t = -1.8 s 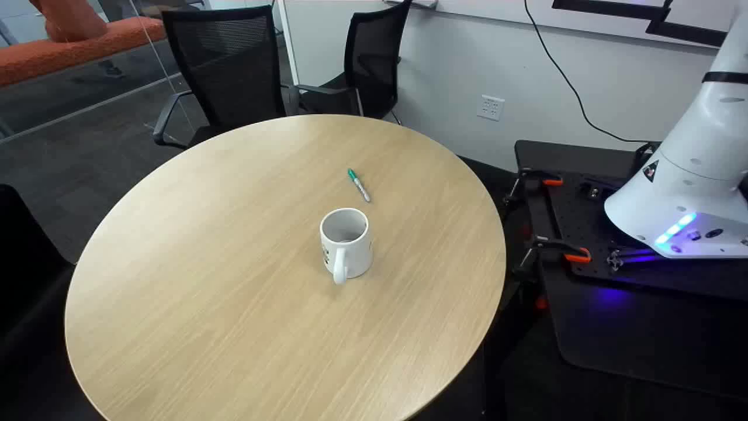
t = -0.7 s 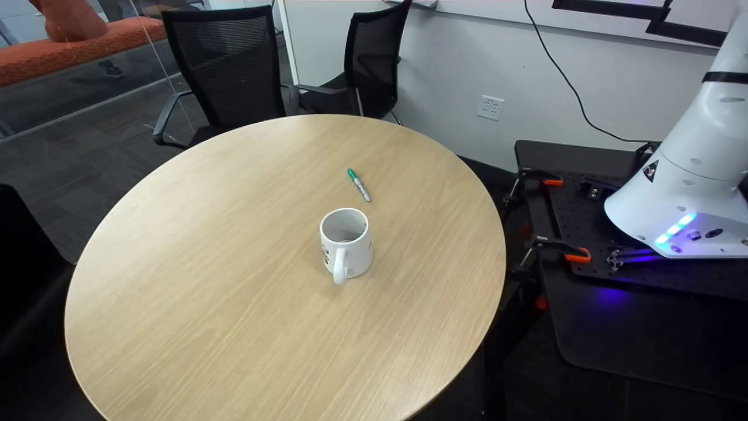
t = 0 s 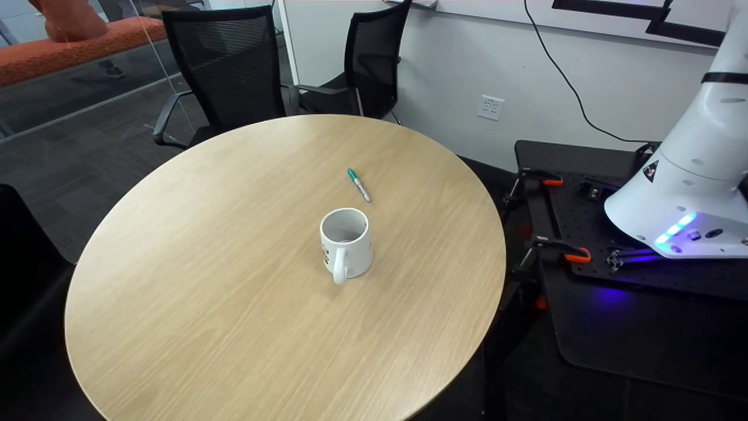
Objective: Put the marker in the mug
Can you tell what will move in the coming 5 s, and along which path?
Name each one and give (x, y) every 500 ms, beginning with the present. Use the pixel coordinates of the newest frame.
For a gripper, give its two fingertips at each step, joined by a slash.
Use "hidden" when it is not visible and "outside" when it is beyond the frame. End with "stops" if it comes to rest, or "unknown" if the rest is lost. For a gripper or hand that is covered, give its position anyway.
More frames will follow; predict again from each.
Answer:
gripper: outside outside (434, 8)/(403, 10) (398, 67)/(361, 73) (390, 109)/(354, 117) (387, 127)/(352, 135) (386, 130)/(352, 138) (381, 144)/(347, 154) (368, 159)/(335, 166) (365, 169)/(333, 176) (366, 173)/(335, 181)

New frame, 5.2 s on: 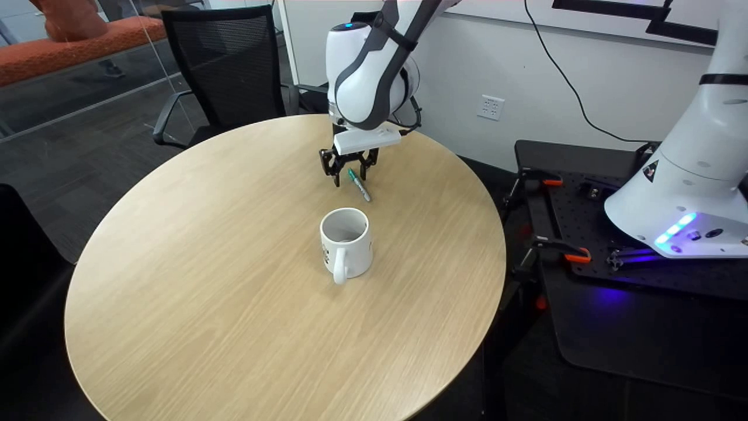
green-capped marker: (359, 185) (352, 187) (349, 184) (359, 166) (380, 139) (392, 117) (390, 117) (369, 118) (358, 125) (344, 126) (338, 129)
gripper: (362, 177)/(338, 183) (352, 181)/(346, 182) (348, 179)/(343, 180) (353, 161)/(348, 163) (375, 133)/(371, 136) (382, 112)/(380, 116) (380, 113)/(378, 117) (359, 115)/(358, 119) (348, 124)/(350, 128) (334, 125)/(338, 127) (327, 129)/(332, 132)

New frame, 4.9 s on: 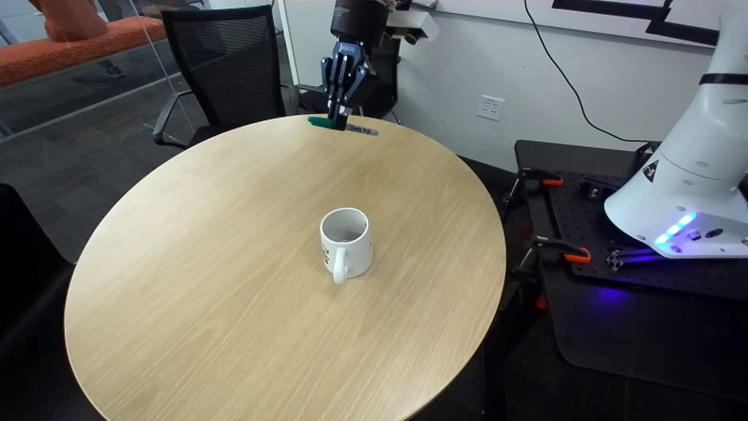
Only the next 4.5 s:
green-capped marker: (342, 126) (328, 138) (341, 149) (340, 166) (336, 180) (337, 198) (334, 230) stops
gripper: (333, 126)/(337, 129) (318, 139)/(325, 140) (334, 149)/(343, 149) (333, 167)/(342, 168) (329, 183)/(338, 183) (331, 199)/(339, 199) (319, 205)/(339, 204) (300, 196)/(348, 194) (283, 146)/(348, 150) (292, 87)/(378, 102)

